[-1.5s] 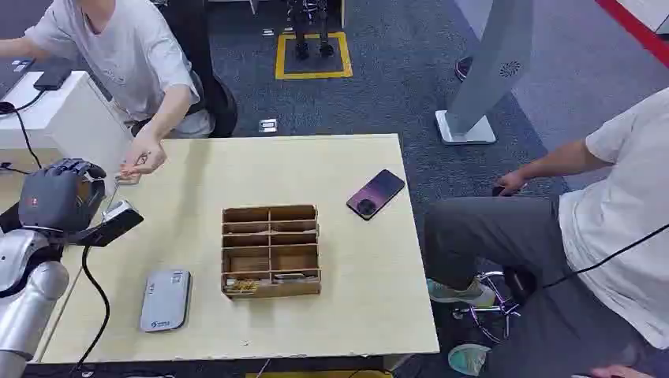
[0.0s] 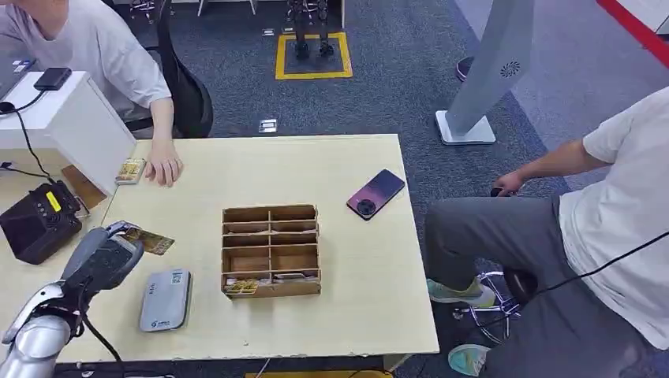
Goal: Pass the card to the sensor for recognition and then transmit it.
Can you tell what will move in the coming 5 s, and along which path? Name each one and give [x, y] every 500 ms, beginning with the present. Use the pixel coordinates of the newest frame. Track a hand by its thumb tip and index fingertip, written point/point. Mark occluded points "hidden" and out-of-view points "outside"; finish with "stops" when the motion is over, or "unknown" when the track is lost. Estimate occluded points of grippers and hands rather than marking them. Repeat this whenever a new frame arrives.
gold printed card: [147, 240] [147, 252] [146, 263] [148, 277] [153, 281] [156, 287] [157, 290] [159, 293] [159, 293] [162, 261] [107, 167]
five-fingered robot hand: [134, 240]/[128, 226] [133, 252]/[128, 237] [133, 263]/[128, 248] [136, 276]/[131, 261] [139, 281]/[134, 265] [144, 286]/[139, 269] [146, 288]/[141, 272] [148, 290]/[143, 275] [148, 291]/[143, 276] [152, 264]/[141, 251] [96, 170]/[87, 158]
human hand on the left: [147, 174]/[160, 185] [147, 174]/[160, 185] [147, 174]/[160, 185] [147, 174]/[160, 185] [147, 174]/[160, 184] [147, 174]/[160, 184] [148, 174]/[160, 184] [148, 174]/[160, 184] [148, 174]/[160, 184] [151, 173]/[161, 183] [146, 137]/[151, 158]

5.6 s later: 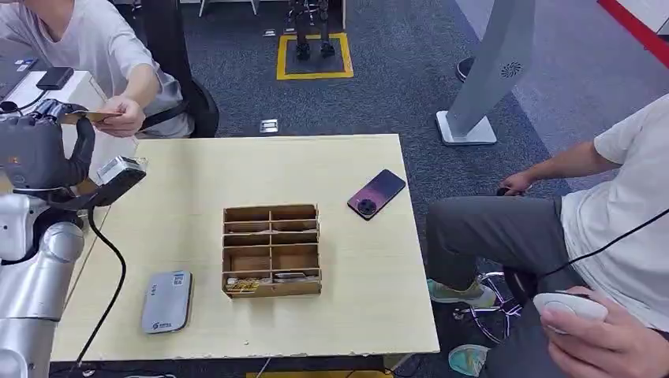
gold printed card: [92, 116] [96, 120] [120, 143] [131, 166] stops
white handheld controller: [573, 314] [595, 314] hidden hidden [599, 232] [583, 244] [576, 250] [570, 257] stops
five-fingered robot hand: [83, 120]/[80, 108] [91, 127]/[85, 106] [102, 164]/[79, 81] [213, 202]/[200, 130] [269, 253]/[291, 196] [268, 259]/[298, 213] [260, 262]/[289, 214] [252, 264]/[280, 215] [252, 265]/[278, 214] [249, 259]/[268, 205] [249, 258]/[266, 201]
human hand on the left: [102, 112]/[96, 124] [111, 116]/[102, 128] [132, 135]/[135, 143] [134, 154]/[139, 161] [130, 156]/[139, 165] [129, 155]/[138, 165] [132, 155]/[141, 164] [135, 156]/[143, 163] [134, 156]/[143, 171] [135, 156]/[144, 171] [135, 153]/[143, 166]
human hand on the right: [574, 290]/[542, 313] [600, 292]/[564, 316] [667, 195]/[636, 191] [646, 204]/[614, 198] [608, 223]/[575, 219] [591, 236]/[557, 234] [586, 243]/[549, 244] [580, 251]/[540, 253] [582, 252]/[541, 255] [587, 249]/[542, 254] [589, 247]/[544, 253]

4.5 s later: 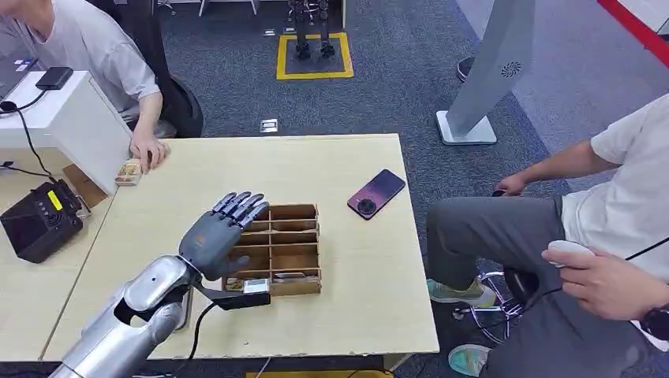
gold printed card: hidden hidden hidden hidden hidden hidden hidden hidden [237, 235] [207, 163] [168, 89]
white handheld controller: [573, 257] [575, 256] [577, 256] [576, 258] [576, 261] [576, 263] [580, 262] [587, 257] [592, 254] hidden hidden
five-fingered robot hand: [249, 259]/[268, 205] [249, 258]/[266, 201] [250, 257]/[265, 198] [250, 255]/[263, 195] [248, 255]/[262, 196] [247, 256]/[261, 196] [241, 256]/[257, 197] [243, 246]/[251, 210] [241, 234]/[251, 227] [209, 160]/[211, 145] [169, 85]/[164, 65]
human hand on the left: [135, 156]/[144, 171] [135, 153]/[143, 166] [135, 151]/[141, 161] [135, 149]/[140, 157] [135, 149]/[140, 157] [135, 149]/[140, 158] [135, 149]/[140, 158] [135, 149]/[140, 158] [135, 149]/[140, 158] [132, 148]/[138, 157] [130, 143]/[135, 153]
human hand on the right: [587, 249]/[542, 254] [589, 247]/[544, 253] [590, 246]/[546, 253] [590, 247]/[545, 255] [590, 249]/[545, 258] [590, 252]/[545, 261] [596, 253]/[553, 262] [603, 247]/[560, 257] [608, 245]/[565, 253] outside outside

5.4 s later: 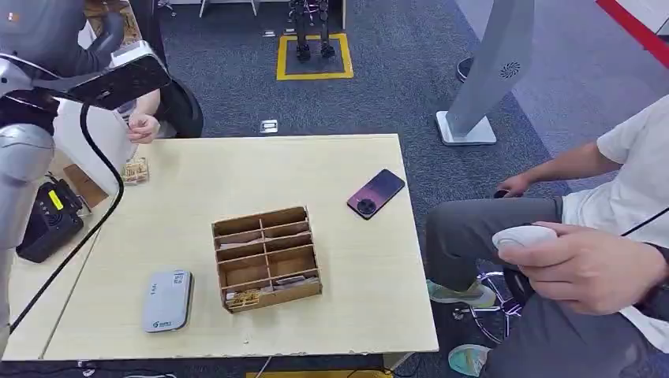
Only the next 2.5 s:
gold printed card: [112, 21] [139, 79] [140, 91] hidden hidden [124, 173]
white handheld controller: [528, 244] [506, 240] [518, 259] [644, 375] hidden hidden
five-fingered robot hand: [114, 20]/[106, 3] [141, 80]/[140, 58] [143, 92]/[140, 70] [149, 99]/[132, 46] outside outside
human hand on the left: [130, 125]/[130, 137] [133, 75]/[141, 80] [140, 80]/[147, 89] [137, 138]/[143, 145] [131, 148]/[138, 158] [125, 159]/[132, 171]
human hand on the right: [536, 223]/[500, 253] [512, 220]/[479, 249] [525, 238]/[486, 268] [661, 355]/[640, 356] outside outside

